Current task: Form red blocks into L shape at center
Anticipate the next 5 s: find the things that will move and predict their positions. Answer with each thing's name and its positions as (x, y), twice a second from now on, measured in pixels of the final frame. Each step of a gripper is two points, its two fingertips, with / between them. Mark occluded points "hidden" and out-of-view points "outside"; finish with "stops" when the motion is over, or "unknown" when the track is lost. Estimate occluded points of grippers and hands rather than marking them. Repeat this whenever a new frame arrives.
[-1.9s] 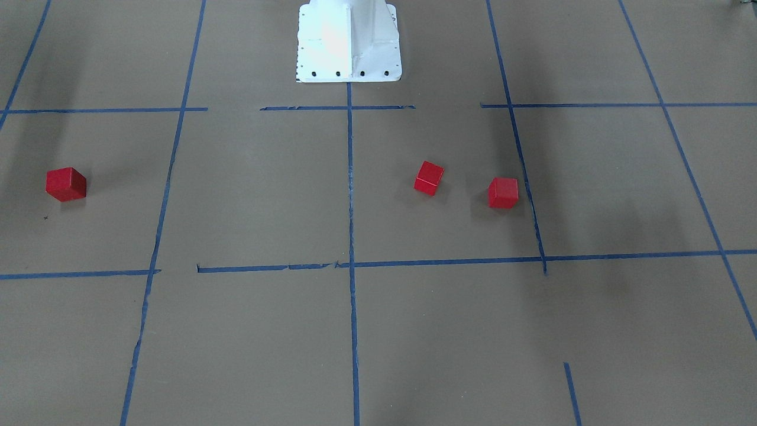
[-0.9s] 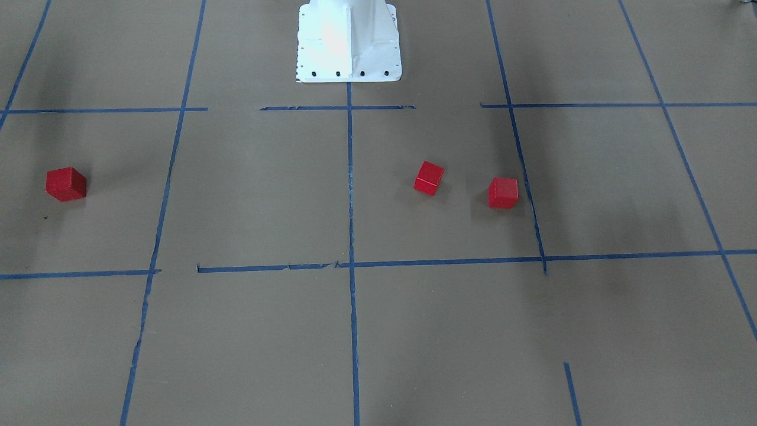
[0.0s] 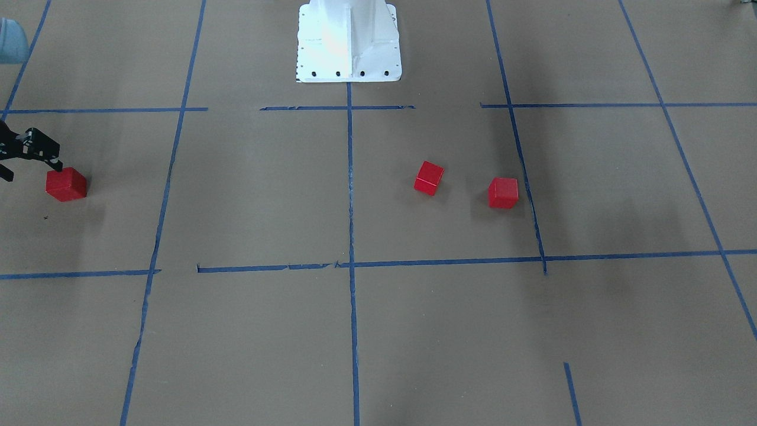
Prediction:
red cube: (66, 183) (66, 183) (67, 183) (67, 183) (120, 181) (208, 176) (296, 171) (340, 169) (343, 169) stops
robot's right gripper: (64, 170)/(19, 179) (83, 177)/(40, 186) (88, 180)/(45, 188) (86, 184)/(61, 189) (112, 182)/(86, 187) (234, 180)/(209, 183) (331, 171)/(307, 171) (357, 170)/(334, 170) (361, 169)/(338, 169) stops

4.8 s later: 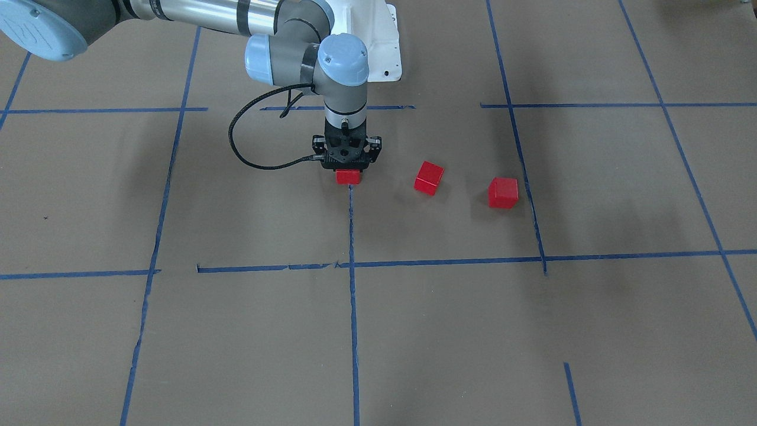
robot's left gripper: outside outside outside outside outside outside outside/(720, 131) (685, 173)/(641, 145) (567, 186)/(526, 159) (476, 182)/(437, 162) (457, 182)/(418, 168)
robot's right gripper: (361, 171)/(338, 170) (364, 172)/(342, 173) (371, 169)/(335, 170) (371, 164)/(330, 167) (315, 187)/(267, 193) (157, 223)/(102, 238) outside outside outside stops

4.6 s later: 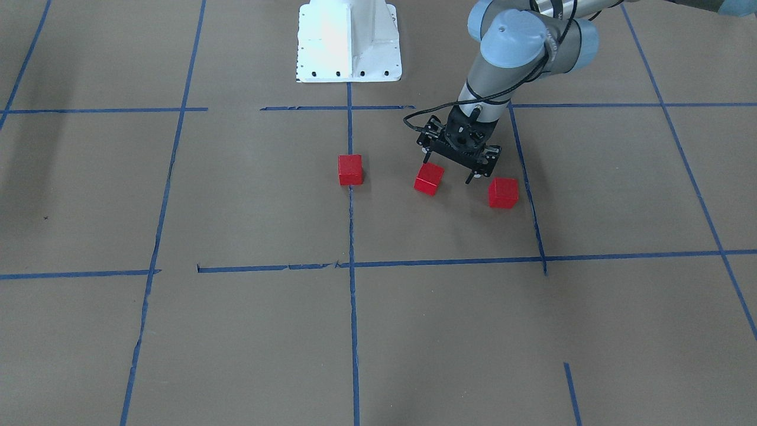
red cube: (428, 179) (428, 179) (428, 179) (428, 179) (424, 181) (407, 190) (390, 199) (374, 205) (361, 198) (353, 194) (353, 195)
robot's left gripper: (468, 182)/(429, 163) (455, 182)/(417, 168) (450, 186)/(412, 174) (445, 190)/(410, 178) (443, 189)/(412, 179) (438, 187)/(415, 182) (411, 197)/(386, 196) (384, 213)/(360, 214) (368, 204)/(345, 205) stops

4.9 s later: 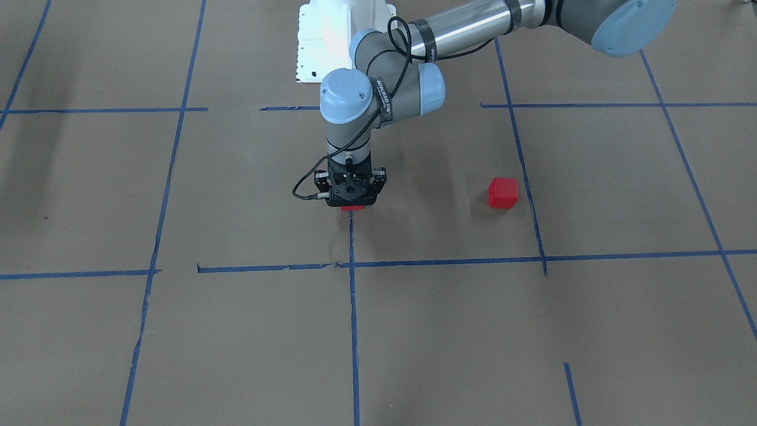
robot's left gripper: (365, 202)/(342, 203) (365, 201)/(342, 203) (365, 201)/(342, 203) (365, 200)/(342, 202) (364, 199)/(341, 201) (364, 199)/(341, 201) (365, 199)/(342, 201) (365, 198)/(341, 200) (364, 197)/(339, 199) (373, 187)/(332, 189) (429, 184)/(386, 180)

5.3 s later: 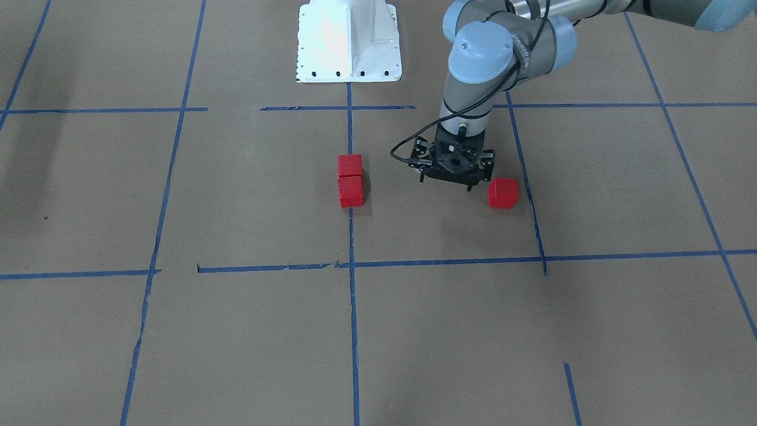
red cube: (503, 193) (503, 193) (503, 193) (502, 193) (501, 193) (500, 193) (498, 193) (475, 193) (448, 194) (412, 191) (378, 187)
robot's left gripper: (469, 189)/(427, 181) (511, 194)/(469, 188) (525, 190)/(483, 187) (527, 190)/(485, 188) (527, 194)/(486, 193) (525, 202)/(485, 201) (513, 198)/(485, 196) (495, 197)/(472, 198) (457, 194)/(440, 206) (411, 183)/(405, 202) (381, 184)/(378, 204)

